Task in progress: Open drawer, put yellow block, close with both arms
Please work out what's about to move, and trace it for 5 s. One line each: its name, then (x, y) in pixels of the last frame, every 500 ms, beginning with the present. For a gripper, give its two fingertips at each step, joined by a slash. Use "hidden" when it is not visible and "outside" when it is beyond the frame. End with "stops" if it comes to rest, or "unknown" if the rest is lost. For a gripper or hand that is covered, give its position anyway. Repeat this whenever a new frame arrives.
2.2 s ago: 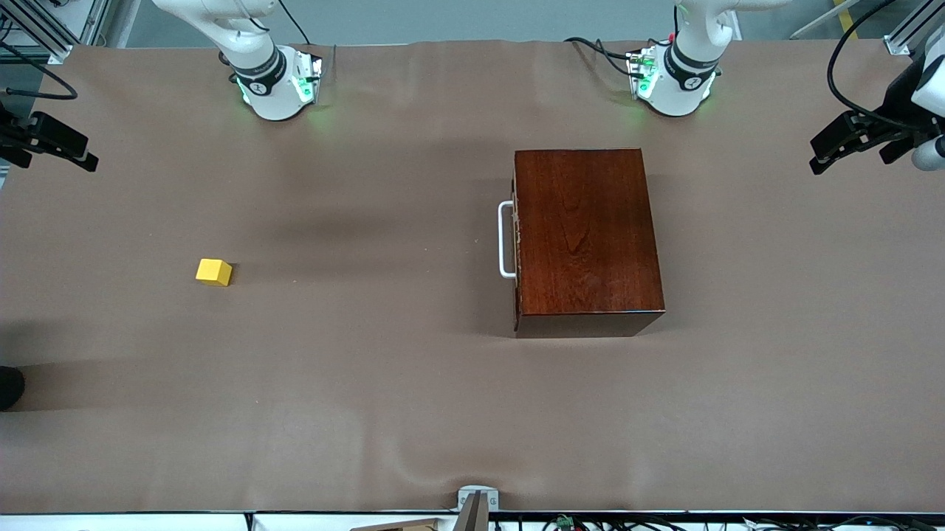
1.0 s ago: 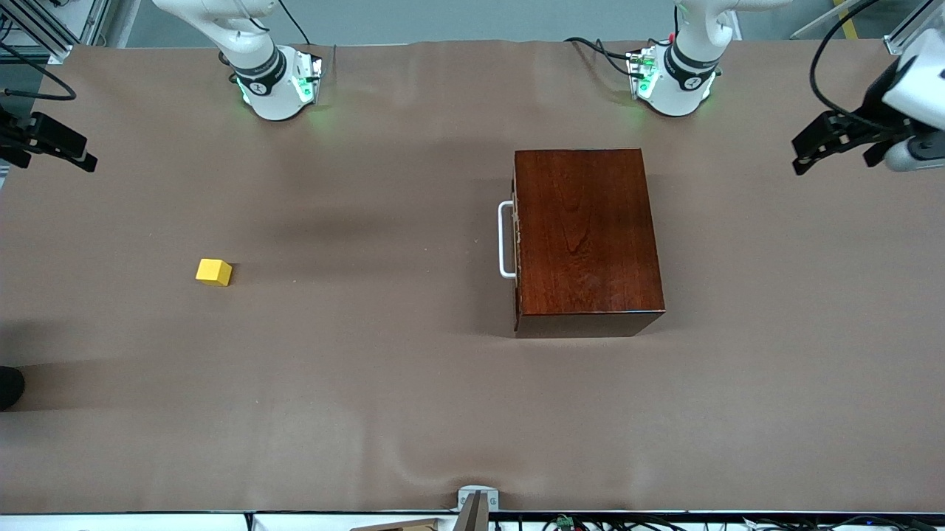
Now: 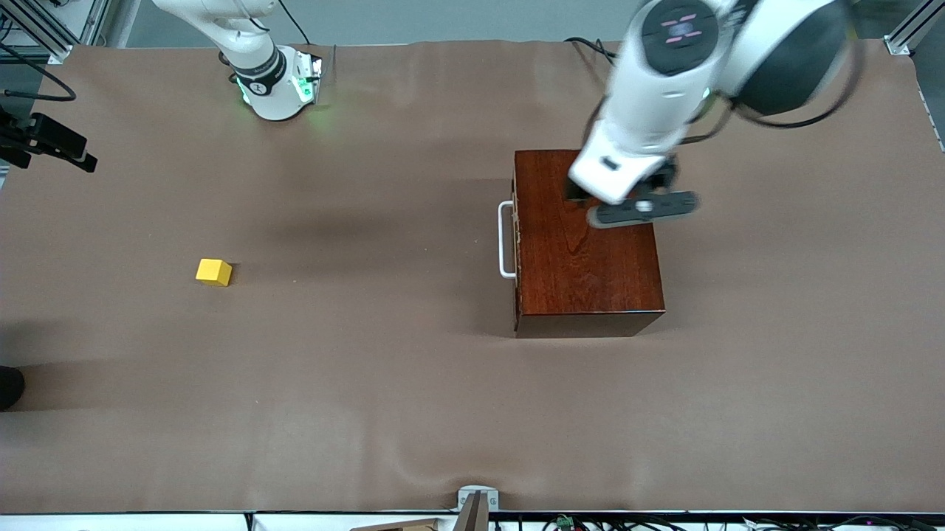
wooden drawer with white handle: (573, 240) (573, 240) (573, 240) (573, 240) (573, 240) (573, 240) (568, 240) (554, 240) (534, 240) (528, 240) (521, 240)
robot's left gripper: (582, 203)/(638, 195) (492, 221)/(543, 214) (454, 245)/(500, 239) (456, 251)/(498, 245) (462, 251)/(503, 245) (467, 252)/(507, 246) (460, 258)/(500, 251) (434, 262)/(474, 252) (424, 263)/(464, 251) (419, 264)/(459, 252) (408, 258)/(449, 252)
robot's right gripper: (31, 163)/(93, 166) (31, 163)/(93, 166) (31, 163)/(93, 166) (31, 163)/(93, 166) (31, 162)/(92, 166) (31, 163)/(92, 167) (33, 166)/(94, 170) (34, 168)/(95, 172) (41, 174)/(101, 178) (55, 189)/(113, 193) (61, 202)/(117, 206)

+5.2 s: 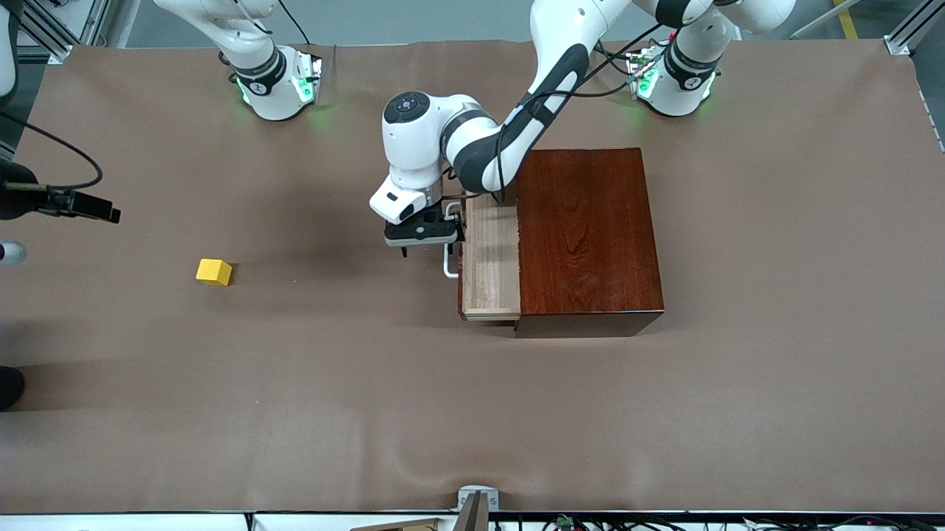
robot's left gripper: (406, 255)/(448, 252) (395, 249)/(436, 250) (393, 248)/(435, 250) (394, 233)/(437, 233) (460, 208)/(514, 202) (639, 236)/(704, 226) (737, 228)/(805, 214) (795, 197)/(864, 182) (817, 193)/(887, 184) stops
robot's right gripper: (62, 211)/(116, 217) (71, 233)/(122, 240) (89, 250)/(137, 257) (104, 257)/(150, 264) (123, 264)/(166, 271) (145, 268)/(185, 275) (166, 273)/(205, 279) (182, 275)/(218, 281) (194, 273)/(225, 278) (196, 273)/(217, 275) (182, 265)/(203, 267)

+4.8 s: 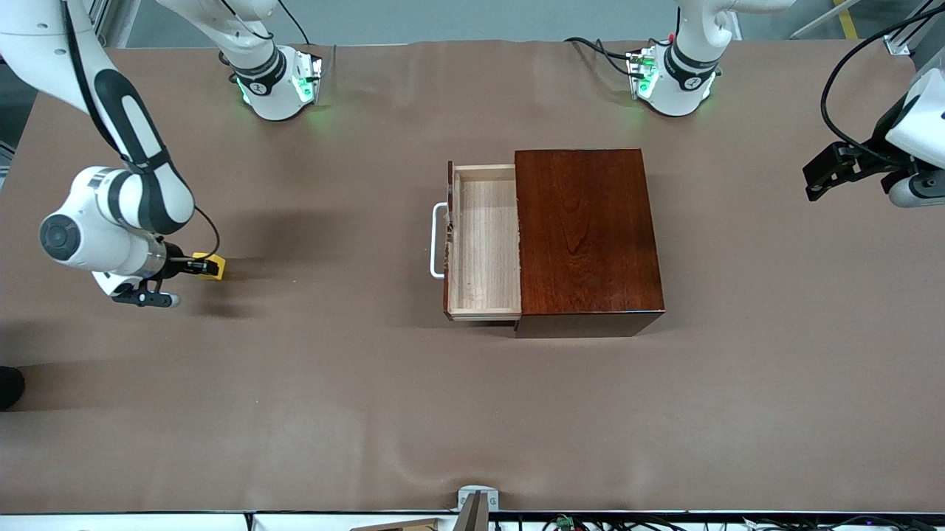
yellow block: (210, 265) (209, 259) (208, 253) (250, 247) (299, 236) (345, 223) (393, 215) (427, 210) (459, 205) (474, 211) (480, 215)
robot's left gripper: (815, 194)/(885, 187) (808, 194)/(877, 187) (798, 194)/(865, 188) (796, 195)/(863, 190) (792, 196)/(858, 191) stops
robot's right gripper: (192, 268)/(212, 270) (175, 260)/(198, 263) (188, 255)/(211, 259) (233, 247)/(256, 254) (286, 236)/(307, 248) (330, 222)/(348, 240) (379, 210)/(394, 231) (416, 203)/(425, 226) (448, 197)/(454, 220) (465, 202)/(470, 225) (472, 206)/(476, 229)

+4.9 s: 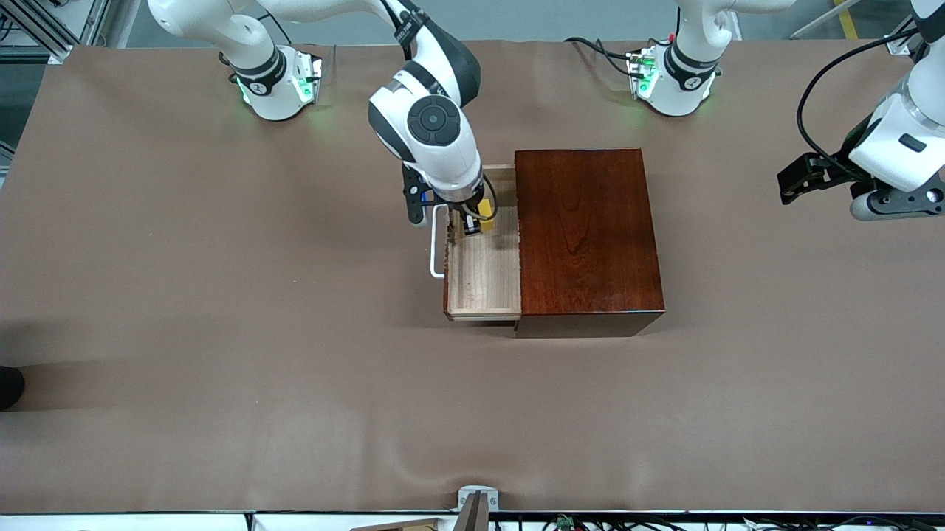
robot's left gripper: (788, 198)/(853, 193) (787, 198)/(852, 193) (787, 198)/(852, 193) (785, 198)/(850, 193) (720, 201)/(782, 198) (584, 222)/(639, 214) (481, 241)/(529, 227) (413, 257)/(454, 238) (374, 254)/(411, 237) (381, 263)/(413, 242) (396, 265)/(426, 242)
robot's right gripper: (471, 205)/(475, 228) (474, 209)/(478, 232) (475, 208)/(479, 233) (473, 205)/(478, 245) (449, 215)/(454, 258) (404, 230)/(413, 276) (358, 229)/(374, 276) (300, 225)/(324, 270) (236, 214)/(273, 252) (179, 204)/(224, 230) (120, 192)/(175, 205)

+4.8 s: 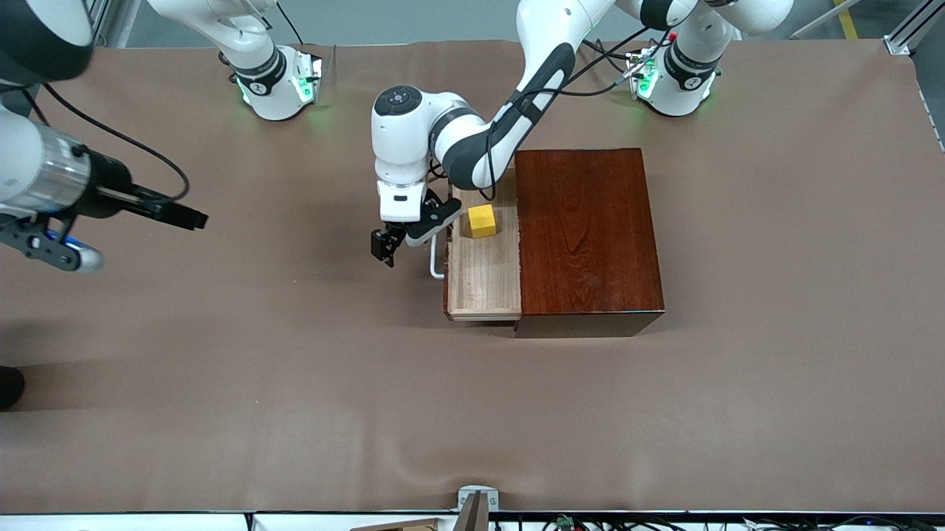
yellow block: (481, 221) (492, 221) (501, 221) hidden hidden hidden hidden hidden hidden hidden hidden
wooden drawer with white handle: (505, 240) (517, 240) (529, 240) (547, 240) (566, 240) stops
robot's left gripper: (390, 265)/(421, 242) (398, 265)/(428, 241) (423, 272)/(450, 244) (450, 274)/(474, 242) (472, 274)/(494, 240) (475, 274)/(497, 240) (466, 272)/(489, 239) (454, 261)/(485, 228) (526, 264)/(567, 231) (652, 266)/(702, 234) (738, 251)/(796, 225)
robot's right gripper: (153, 200)/(202, 220) (101, 182)/(160, 190) (62, 170)/(122, 172) (31, 167)/(93, 168) (57, 169)/(119, 165) stops

